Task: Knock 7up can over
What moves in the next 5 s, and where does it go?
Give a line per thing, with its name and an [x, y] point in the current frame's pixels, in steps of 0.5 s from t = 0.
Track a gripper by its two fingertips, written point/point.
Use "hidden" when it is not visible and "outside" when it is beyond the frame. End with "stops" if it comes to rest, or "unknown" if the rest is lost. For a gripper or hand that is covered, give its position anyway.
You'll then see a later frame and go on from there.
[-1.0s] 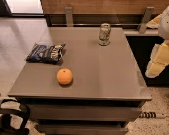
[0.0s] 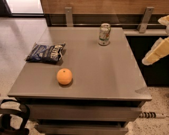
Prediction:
robot gripper with yellow fingers: [144, 62]/[159, 21] [141, 47]/[163, 14] [132, 38]/[153, 14] [124, 34]/[143, 15] [120, 33]/[138, 16] [115, 33]/[133, 17] [110, 32]/[127, 17] [105, 35]/[120, 20] [100, 37]/[115, 23] [99, 37]/[109, 27] [100, 37]/[105, 31]

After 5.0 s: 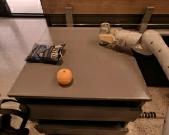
white and green 7up can: [105, 34] [104, 33] [103, 31] [106, 28] [108, 28] [107, 29] [105, 31] [104, 34] [102, 36] [102, 38] [101, 38]
robot gripper with yellow fingers: [100, 37]/[105, 31] [99, 36]/[104, 30] [98, 34]/[104, 28] [101, 32]/[106, 25] [103, 32]/[107, 25] [102, 34]/[106, 27] [101, 36]/[104, 29] [99, 39]/[103, 32] [98, 41]/[102, 34] [98, 42]/[102, 35] [97, 43]/[101, 36]

